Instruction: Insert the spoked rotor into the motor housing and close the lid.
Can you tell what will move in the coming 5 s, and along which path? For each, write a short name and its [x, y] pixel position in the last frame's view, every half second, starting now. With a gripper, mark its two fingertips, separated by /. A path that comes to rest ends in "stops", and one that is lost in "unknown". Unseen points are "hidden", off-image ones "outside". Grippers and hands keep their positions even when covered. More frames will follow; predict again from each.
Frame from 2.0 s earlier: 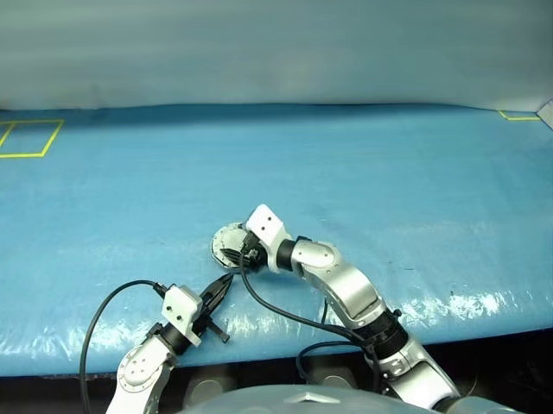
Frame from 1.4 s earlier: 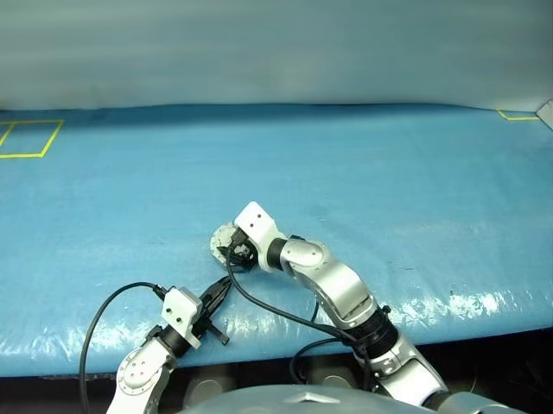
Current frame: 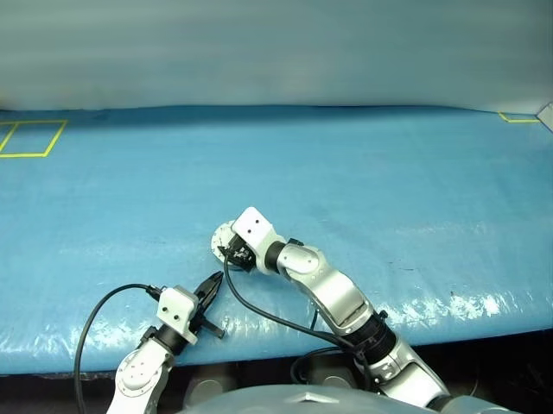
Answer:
round silver lid: [233, 242] [234, 241] [234, 241] [236, 242] [238, 242] [243, 244] [244, 249] [246, 251] [245, 253] [241, 253] [237, 253]
round grey motor housing: [235, 250] [236, 249] [236, 249] [237, 249] [239, 250] [244, 252] [245, 256] [247, 258] [246, 259] [243, 259] [240, 258]
left gripper: [220, 271]/[223, 273] [180, 249]/[182, 251] [208, 232]/[209, 235] [226, 227]/[225, 231] [226, 229]/[225, 232] [230, 232]/[228, 235] [232, 236]/[230, 239] [231, 236]/[230, 240] [229, 235]/[227, 239] [227, 234]/[226, 238] [225, 233]/[224, 237]
right gripper: [218, 247]/[239, 230] [218, 245]/[239, 229] [217, 244]/[239, 229] [218, 244]/[240, 230] [220, 245]/[243, 230] [228, 247]/[251, 233] [245, 258]/[266, 244] [252, 262]/[263, 262] [256, 261]/[261, 270] [255, 259]/[260, 268] [254, 257]/[259, 266]

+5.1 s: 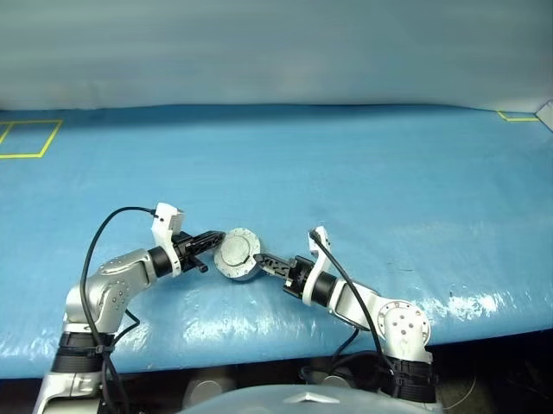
round silver lid: [237, 253] [240, 251] [243, 244] [243, 229] [242, 206] [225, 206] [216, 215] [217, 222] [219, 220] [219, 215] [190, 194]
round grey motor housing: [239, 258] [242, 257] [243, 250] [244, 235] [243, 212] [226, 213] [218, 221] [219, 227] [220, 225] [220, 221] [191, 199]
left gripper: [225, 233]/[224, 236] [197, 207]/[196, 211] [187, 215]/[188, 222] [184, 218]/[189, 238] [194, 218]/[204, 240] [202, 216]/[214, 235] [205, 210]/[215, 232] [216, 210]/[220, 231] [218, 208]/[221, 229] [218, 204]/[221, 224] [188, 183]/[192, 200]
right gripper: [254, 256]/[258, 266] [256, 255]/[261, 264] [260, 246]/[264, 256] [261, 232]/[264, 244] [261, 210]/[264, 223] [245, 210]/[250, 225] [237, 218]/[242, 234] [238, 223]/[244, 238] [239, 222]/[245, 236] [242, 221]/[246, 234] [247, 228]/[265, 228]

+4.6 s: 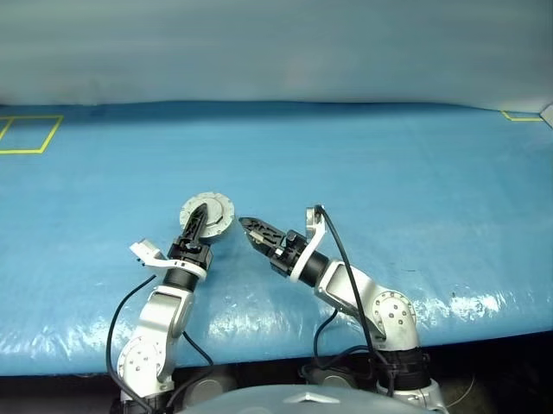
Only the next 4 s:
round silver lid: [207, 215] [185, 189] [176, 171] stops
round grey motor housing: [209, 220] [186, 194] [177, 176] [177, 178] stops
left gripper: [206, 203]/[210, 223] [184, 178]/[188, 194] [175, 161]/[178, 175] [173, 170]/[172, 187] [158, 209]/[169, 223] [154, 239]/[192, 244] [156, 234]/[195, 243] [158, 229]/[197, 238] [159, 228]/[198, 237]
right gripper: [239, 218]/[245, 232] [249, 231]/[270, 227] [255, 240]/[286, 225] [255, 243]/[285, 227] [258, 243]/[287, 225] [272, 240]/[302, 224] [284, 241]/[316, 227] [285, 238]/[317, 225] [289, 236]/[321, 224]

